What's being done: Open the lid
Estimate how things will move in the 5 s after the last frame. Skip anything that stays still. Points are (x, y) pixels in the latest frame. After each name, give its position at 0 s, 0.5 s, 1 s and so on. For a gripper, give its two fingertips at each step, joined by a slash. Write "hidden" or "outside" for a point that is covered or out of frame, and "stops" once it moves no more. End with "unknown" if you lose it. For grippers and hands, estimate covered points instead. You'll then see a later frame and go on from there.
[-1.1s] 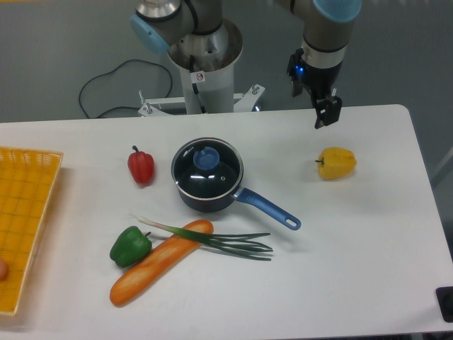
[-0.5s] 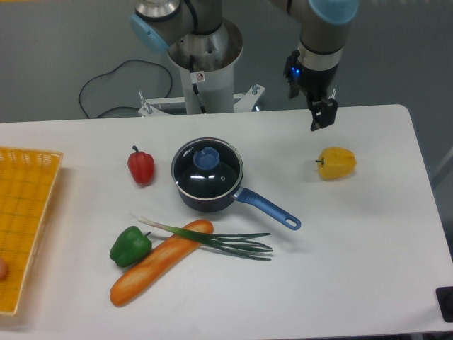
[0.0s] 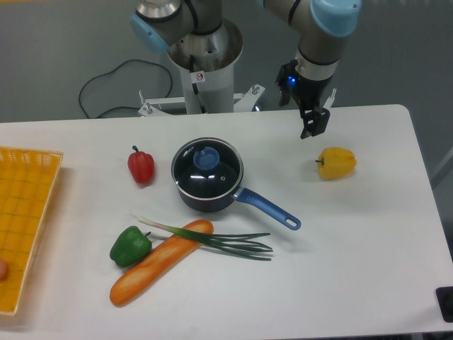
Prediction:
gripper: (303, 136)/(283, 105) (301, 139)/(280, 109) (293, 143)/(270, 113) (267, 152)/(243, 124) (249, 161)/(221, 136) (231, 175)/(204, 151) (224, 180)/(197, 155) (222, 181)/(201, 153) (220, 173)/(199, 146) stops

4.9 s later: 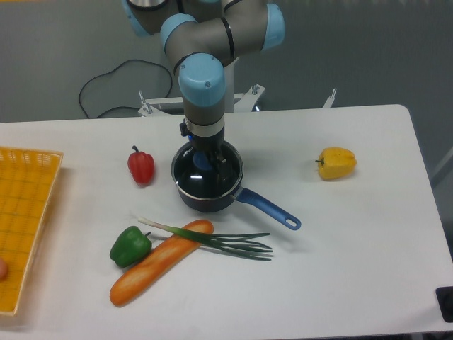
glass lid with blue knob: (207, 169) (207, 169) (207, 169) (207, 169) (207, 169) (207, 169) (208, 172) (210, 174) (210, 174) (215, 171) (226, 171)
gripper: (221, 175)/(200, 149) (221, 175)/(201, 148) (220, 176)/(201, 148) (222, 175)/(203, 147) (222, 175)/(203, 147) (221, 175)/(202, 148) (219, 173)/(205, 153) (219, 173)/(206, 155) (220, 171)/(208, 154) (225, 170)/(212, 152) (239, 167)/(224, 150)

